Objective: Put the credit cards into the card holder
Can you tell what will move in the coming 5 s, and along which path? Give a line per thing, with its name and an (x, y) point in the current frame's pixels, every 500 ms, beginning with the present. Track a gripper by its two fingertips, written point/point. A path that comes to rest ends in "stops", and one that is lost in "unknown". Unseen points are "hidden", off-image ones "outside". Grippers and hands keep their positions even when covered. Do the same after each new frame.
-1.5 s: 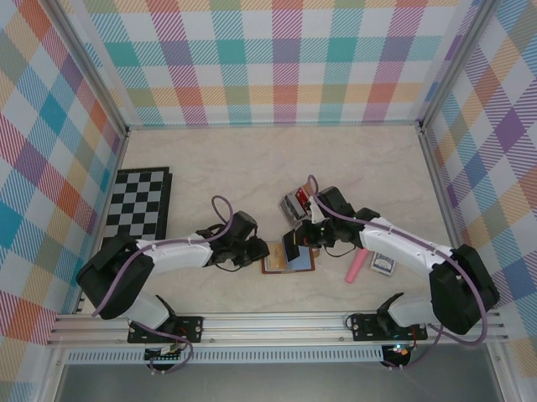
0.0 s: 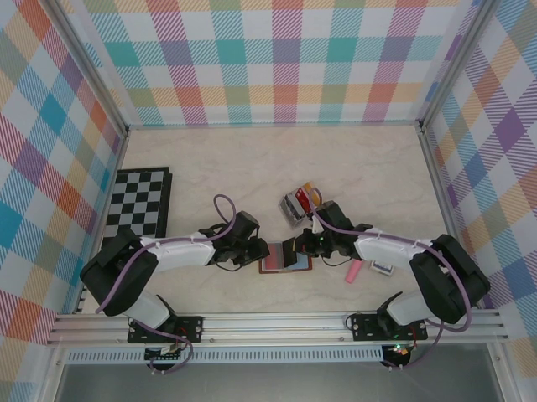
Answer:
brown card holder: (285, 257) (285, 257) (284, 256) (284, 257) (285, 257) (285, 257) (285, 257) (285, 257) (285, 257) (289, 256) (297, 256)
plain black credit card: (289, 252) (287, 253) (285, 253) (288, 255) (285, 255) (277, 255) (274, 255) (274, 255) (274, 255) (277, 255) (286, 255)
robot's right gripper: (294, 249)/(294, 249) (295, 245)/(295, 245) (291, 250)/(291, 250) (294, 253)/(294, 253) (290, 252)/(290, 252) (278, 253)/(280, 253) (279, 254)/(281, 254) (282, 251)/(285, 251) (277, 255)/(279, 255) (294, 254)/(298, 254) (298, 240)/(310, 239)

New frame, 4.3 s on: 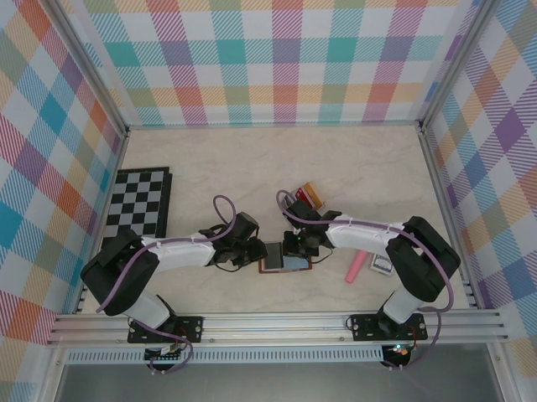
brown card holder: (285, 256) (294, 256) (299, 256) stops
plain black credit card: (274, 255) (282, 255) (288, 255) stops
robot's left gripper: (258, 257)/(264, 254) (258, 257)/(264, 254) (254, 251)/(262, 247) (260, 231)/(271, 226) (278, 215)/(289, 208) (280, 216)/(289, 209) (282, 214)/(290, 209) (282, 214)/(290, 209) (282, 214)/(290, 209) (282, 214)/(290, 209) (277, 217)/(287, 211)
robot's right gripper: (287, 252)/(290, 253) (301, 252)/(308, 252) (305, 214)/(324, 214) (316, 193)/(334, 194) (312, 191)/(330, 192) (310, 191)/(327, 191) (312, 194)/(329, 192) (314, 191)/(328, 188) (315, 190)/(321, 188) (319, 185)/(321, 184) (319, 183)/(319, 183)

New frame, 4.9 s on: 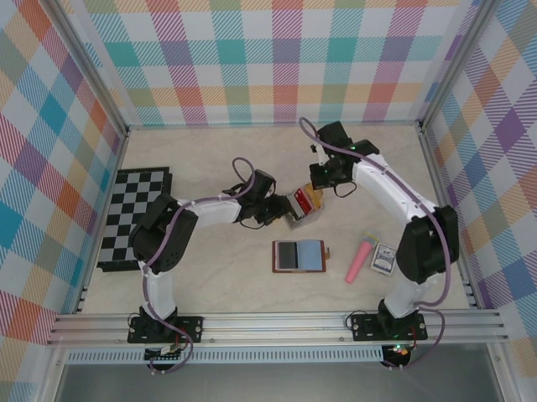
gold credit card: (315, 195) (314, 212) (300, 214) (298, 215) (286, 233) (289, 254) (292, 253) (296, 253) (300, 254) (306, 255) (308, 256)
robot's left gripper: (279, 215)/(289, 210) (269, 219)/(282, 209) (286, 222)/(293, 213) (292, 218)/(293, 217) (281, 232)/(281, 232) (285, 252)/(285, 252) (289, 249)/(289, 249) (292, 252)/(292, 252) (294, 253)/(295, 253) (304, 255)/(305, 255) (298, 258)/(302, 257)
robot's right gripper: (318, 181)/(318, 181) (319, 209)/(319, 209) (306, 213)/(306, 213) (303, 213)/(304, 214) (305, 237)/(311, 240) (319, 249)/(326, 251) stops

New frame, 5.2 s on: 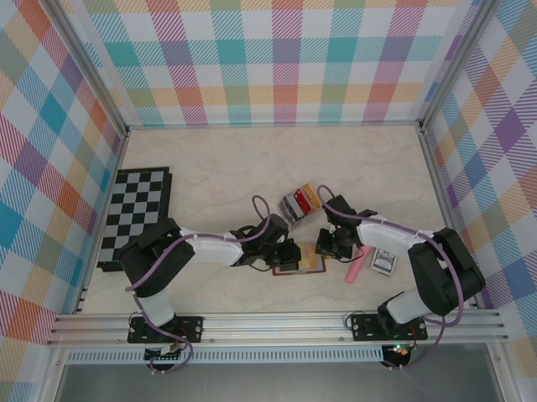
robot's left gripper: (298, 259)/(300, 258) (302, 259)/(304, 259) (302, 260)/(305, 259) (297, 256)/(304, 254) (298, 256)/(305, 254) (301, 255)/(308, 253) (262, 237)/(273, 232) (247, 235)/(260, 226) stops
robot's right gripper: (319, 253)/(324, 254) (318, 252)/(323, 254) (318, 252)/(324, 254) (319, 248)/(326, 250) (316, 248)/(322, 250) (317, 248)/(324, 251) (305, 213)/(316, 214) (288, 208)/(299, 204) (289, 209)/(299, 203) (292, 206)/(300, 201) (294, 203)/(299, 200)

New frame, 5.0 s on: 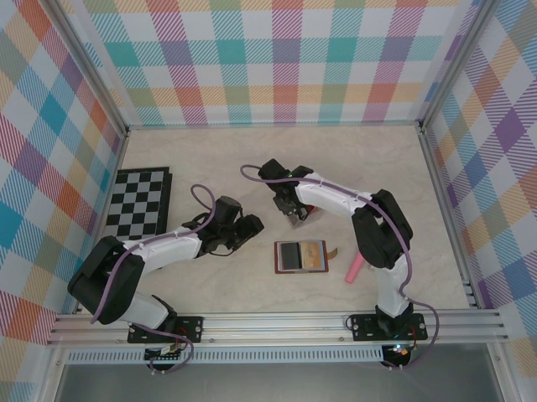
gold credit card: (310, 255) (310, 255) (310, 255) (310, 255) (310, 255) (310, 255) (310, 255) (310, 255) (310, 255) (304, 255) (296, 255)
black VIP credit card: (294, 209) (294, 208) (297, 203) (295, 204) (292, 206) (293, 204) (303, 213) (323, 243) (327, 252) (319, 252) (309, 250)
robot's left gripper: (248, 237)/(260, 227) (248, 236)/(261, 226) (250, 231)/(262, 221) (273, 214)/(281, 204) (284, 205)/(285, 204) (285, 202)/(285, 202) (279, 212)/(285, 204) (268, 249)/(285, 244) (268, 257)/(284, 252) (271, 259)/(282, 255) (272, 258)/(281, 255)
robot's right gripper: (294, 203)/(299, 200) (296, 201)/(297, 200) (294, 197)/(294, 197) (301, 203)/(301, 203) (298, 202)/(298, 202) (297, 203)/(299, 205) (303, 208)/(303, 208) (330, 243)/(330, 243) (329, 250)/(329, 250) (326, 249)/(326, 250) (316, 240)/(317, 241)

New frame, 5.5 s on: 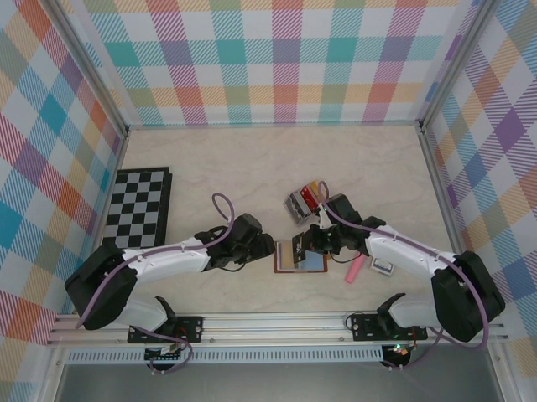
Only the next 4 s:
black VIP credit card: (299, 248) (307, 247) (303, 252) (301, 252) (299, 251) (298, 253) (295, 254) (292, 254) (288, 255)
robot's left gripper: (255, 252)/(270, 247) (265, 256)/(280, 252) (269, 257)/(280, 254) stops
robot's right gripper: (302, 245)/(303, 245) (310, 245)/(311, 245) (307, 250)/(308, 251) (307, 247)/(308, 247) (303, 251)/(304, 251) (305, 254)/(305, 254) (300, 252)/(301, 253) (292, 253)/(293, 254) (294, 253)/(298, 255)

